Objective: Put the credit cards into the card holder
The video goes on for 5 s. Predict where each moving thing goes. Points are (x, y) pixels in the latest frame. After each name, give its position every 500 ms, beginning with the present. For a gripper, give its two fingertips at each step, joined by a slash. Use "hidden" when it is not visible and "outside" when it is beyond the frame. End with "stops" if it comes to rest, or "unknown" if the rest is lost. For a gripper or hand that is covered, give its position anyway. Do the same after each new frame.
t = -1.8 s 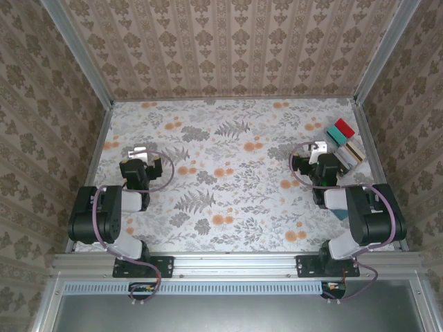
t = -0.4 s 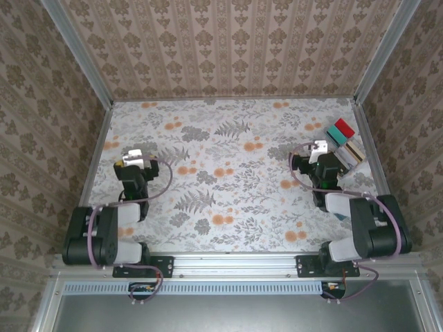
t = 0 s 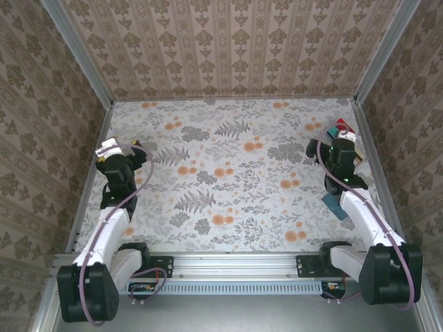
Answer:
teal card holder wallet: (338, 205) (338, 205) (332, 199) (277, 196) (265, 195) (247, 203) (239, 204) (230, 201) stops
robot's left gripper: (107, 155)/(132, 144) (149, 164)/(167, 154) (162, 164)/(180, 156) (165, 165)/(183, 158) (170, 168)/(188, 160) (170, 168)/(188, 160) (182, 174)/(200, 168) (193, 182)/(209, 178) (210, 194)/(222, 191) (216, 198)/(226, 196) (219, 197)/(226, 196)
robot's right gripper: (316, 143)/(340, 152) (326, 183)/(340, 198) (312, 184)/(326, 195) (254, 194)/(267, 194) (252, 187)/(263, 188) (225, 203)/(233, 200) (247, 204)/(255, 204) (230, 190)/(238, 188) (238, 194)/(243, 195) (237, 201)/(241, 202) (237, 201)/(241, 202)

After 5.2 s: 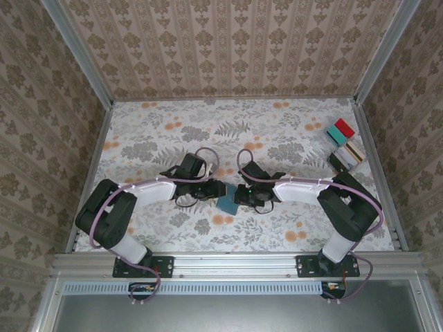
robot's left gripper: (220, 195)/(226, 193) (221, 194)/(224, 193) (221, 194)/(226, 192) (222, 195)/(226, 194) (223, 194)/(224, 194) (223, 195)/(224, 194) (221, 196)/(221, 196) (220, 196)/(220, 196) (220, 197)/(220, 197) (214, 200)/(219, 199) (209, 194)/(219, 192)
robot's right gripper: (238, 200)/(242, 201) (238, 200)/(242, 201) (238, 200)/(243, 201) (238, 199)/(243, 200) (236, 195)/(242, 196) (229, 195)/(238, 197) (231, 197)/(234, 197) (246, 198)/(249, 198) (250, 201)/(255, 202) (250, 200)/(259, 200) (272, 166)/(286, 170)

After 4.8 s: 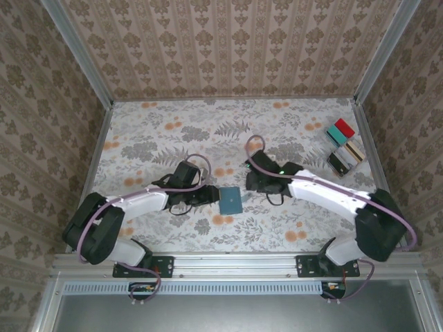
clear tray of cards: (342, 147) (342, 147) (342, 147) (342, 147) (342, 147) (338, 144) (331, 140) (331, 140) (329, 140) (325, 141) (321, 141)
black credit card: (336, 165) (336, 165) (336, 165) (336, 165) (336, 165) (331, 161) (324, 156) (324, 156) (322, 156) (317, 155) (312, 155)
robot's left gripper: (210, 200)/(218, 197) (207, 187)/(219, 185) (204, 179)/(220, 177) (199, 175)/(215, 172) (195, 174)/(210, 171) stops
robot's right gripper: (252, 182)/(266, 184) (321, 152)/(338, 166) (346, 154)/(358, 173) (339, 156)/(351, 174) (339, 157)/(352, 175) (333, 154)/(345, 171) (319, 152)/(333, 165) (355, 120)/(369, 131) (343, 128)/(356, 140) (335, 128)/(345, 139) (329, 134)/(336, 141)

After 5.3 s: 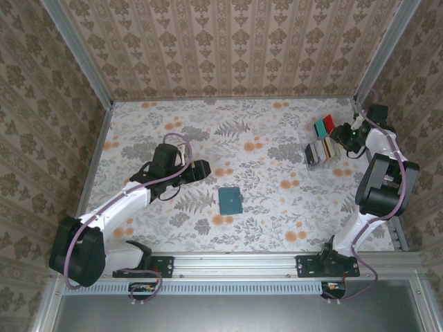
clear tray of cards: (319, 142) (319, 142) (319, 142) (318, 141) (313, 139) (297, 139) (269, 143) (254, 144) stops
black credit card: (309, 155) (309, 155) (309, 155) (308, 154) (300, 150) (285, 151) (263, 157) (249, 159) stops
robot's right gripper: (331, 137)/(337, 142) (334, 141)/(338, 143) (334, 142)/(337, 144) (332, 143)/(335, 144) (325, 142)/(326, 143) (309, 141)/(310, 142) (283, 142)/(284, 142) (269, 142)/(270, 142) (273, 138)/(280, 138) (255, 142)/(264, 140) (246, 156)/(253, 152)

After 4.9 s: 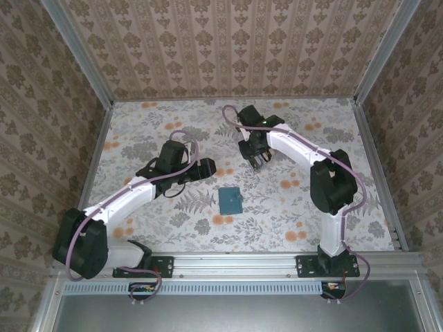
black credit card: (252, 158) (252, 158) (252, 158) hidden hidden hidden hidden hidden hidden hidden (243, 151)
robot's left gripper: (198, 172)/(214, 167) (195, 172)/(211, 167) (189, 173)/(205, 167) stops
robot's right gripper: (246, 154)/(253, 151) (247, 157)/(254, 152) (251, 158)/(257, 153) (252, 156)/(257, 152) (253, 155)/(257, 152) (254, 154)/(257, 152) (255, 153)/(257, 151) (255, 153)/(257, 151) (256, 153)/(257, 152) (254, 153)/(254, 152) (253, 149)/(254, 149)

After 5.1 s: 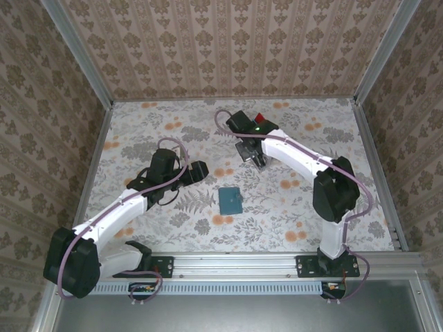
black credit card: (243, 151) (237, 152) (230, 152) (227, 148) (228, 146) (228, 149) (228, 167) (228, 185) (237, 189) (246, 193) (253, 196)
robot's left gripper: (189, 175)/(205, 169) (201, 166)/(214, 158) (217, 154)/(223, 146) (222, 147)/(223, 146) (223, 143)/(223, 143) (223, 143)/(223, 142) (220, 150)/(223, 145) (199, 177)/(212, 168) (199, 183)/(214, 176) (208, 185)/(228, 184) (213, 192)/(237, 195)
robot's right gripper: (253, 149)/(254, 148) (251, 149)/(252, 149) (237, 149)/(237, 149) (235, 146)/(235, 146) (233, 145)/(235, 147) (232, 144)/(234, 146) (233, 148)/(233, 149) (230, 181)/(231, 181) (244, 187)/(244, 187) (255, 193)/(256, 193) (256, 193)/(256, 193)

